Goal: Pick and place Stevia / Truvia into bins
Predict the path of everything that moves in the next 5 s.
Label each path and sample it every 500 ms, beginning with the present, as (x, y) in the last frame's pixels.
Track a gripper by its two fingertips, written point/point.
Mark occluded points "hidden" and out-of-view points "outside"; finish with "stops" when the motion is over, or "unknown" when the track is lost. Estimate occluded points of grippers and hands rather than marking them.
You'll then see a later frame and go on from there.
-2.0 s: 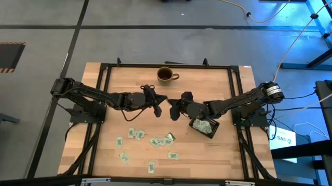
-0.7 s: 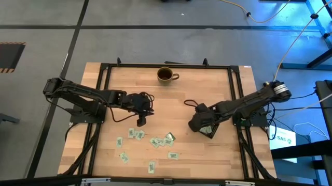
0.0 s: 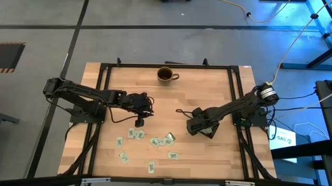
robot's right gripper: (200, 125)/(200, 125) (202, 125)/(206, 123) (183, 126)/(185, 123) (172, 134)/(173, 132) (171, 138)/(171, 136) (172, 137)/(172, 137) (177, 130)/(177, 130) (198, 124)/(198, 124) (200, 125)/(200, 124) (201, 125)/(202, 124) (187, 132)/(189, 129)

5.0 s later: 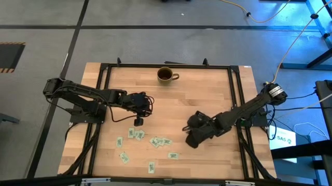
robot's right gripper: (187, 132)/(189, 129) (171, 144)/(172, 139) (174, 161)/(174, 156) (179, 157)/(179, 154) (179, 155)/(180, 155) (185, 142)/(185, 142) (202, 130)/(202, 129) (207, 128)/(207, 128) (205, 129)/(205, 128) (195, 133)/(198, 130) (174, 140)/(175, 137)

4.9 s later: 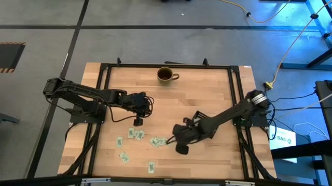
robot's right gripper: (177, 139)/(178, 135) (170, 143)/(170, 139) (172, 144)/(172, 142) (172, 143)/(172, 143) (172, 144)/(172, 144) (172, 146)/(173, 143) (173, 144)/(173, 143) (175, 142)/(175, 142) (196, 128)/(196, 128) (207, 130)/(207, 130) (208, 130)/(209, 129)

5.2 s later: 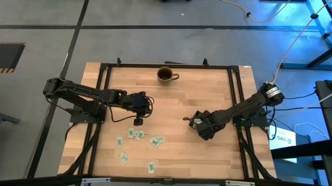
green and white sweetener packet: (119, 142) (119, 142) (119, 142) hidden hidden hidden hidden hidden hidden hidden (158, 113)
robot's left gripper: (152, 111)/(152, 113) (150, 112)/(150, 114) (135, 119)/(136, 120) (124, 129)/(125, 130) (117, 138)/(118, 139) (120, 140)/(121, 141) (119, 140)/(121, 141) (119, 140)/(121, 141) (120, 140)/(121, 141) (132, 138)/(132, 138) (154, 114)/(154, 114)
robot's right gripper: (212, 128)/(214, 126) (192, 128)/(194, 125) (182, 126)/(183, 123) (182, 126)/(183, 122) (181, 126)/(181, 122) (181, 126)/(181, 122) (181, 126)/(181, 122) (181, 126)/(181, 122) (181, 126)/(181, 122) (178, 126)/(178, 122) (167, 127)/(168, 123)

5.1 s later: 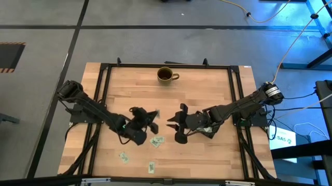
green and white sweetener packet: (158, 113) (162, 112) (165, 111) (167, 111) (167, 110) (167, 111) (167, 111) (167, 111) (172, 113) (191, 118) hidden
robot's left gripper: (157, 112)/(157, 112) (166, 108)/(166, 108) (165, 107)/(165, 107) (166, 108)/(166, 108) (166, 108)/(166, 108) (166, 109)/(166, 109) (165, 109)/(166, 110) (165, 110)/(166, 110) (165, 109)/(166, 111) (158, 127)/(159, 130) (156, 130)/(157, 133)
robot's right gripper: (167, 126)/(167, 122) (167, 118)/(168, 114) (169, 119)/(171, 116) (167, 116)/(169, 113) (167, 114)/(169, 111) (166, 113)/(168, 110) (166, 113)/(168, 110) (167, 113)/(167, 112) (170, 113)/(170, 113) (197, 125)/(197, 125) (202, 131)/(202, 131)

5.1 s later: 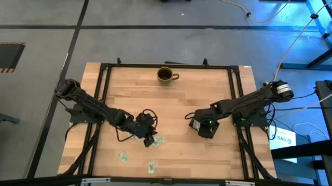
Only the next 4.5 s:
robot's left gripper: (156, 130)/(157, 133) (156, 130)/(157, 133) (145, 131)/(146, 134) (130, 126)/(131, 129) (130, 126)/(131, 130) (131, 127)/(132, 130) (132, 128)/(132, 132) (132, 130)/(132, 132) (132, 131)/(132, 132) (144, 126)/(144, 126)
robot's right gripper: (202, 130)/(202, 130) (201, 125)/(201, 125) (201, 125)/(202, 123) (201, 125)/(203, 122) (200, 125)/(202, 122) (199, 125)/(202, 123) (199, 125)/(202, 123) (199, 125)/(201, 123) (196, 123)/(199, 120) (179, 120)/(180, 118)

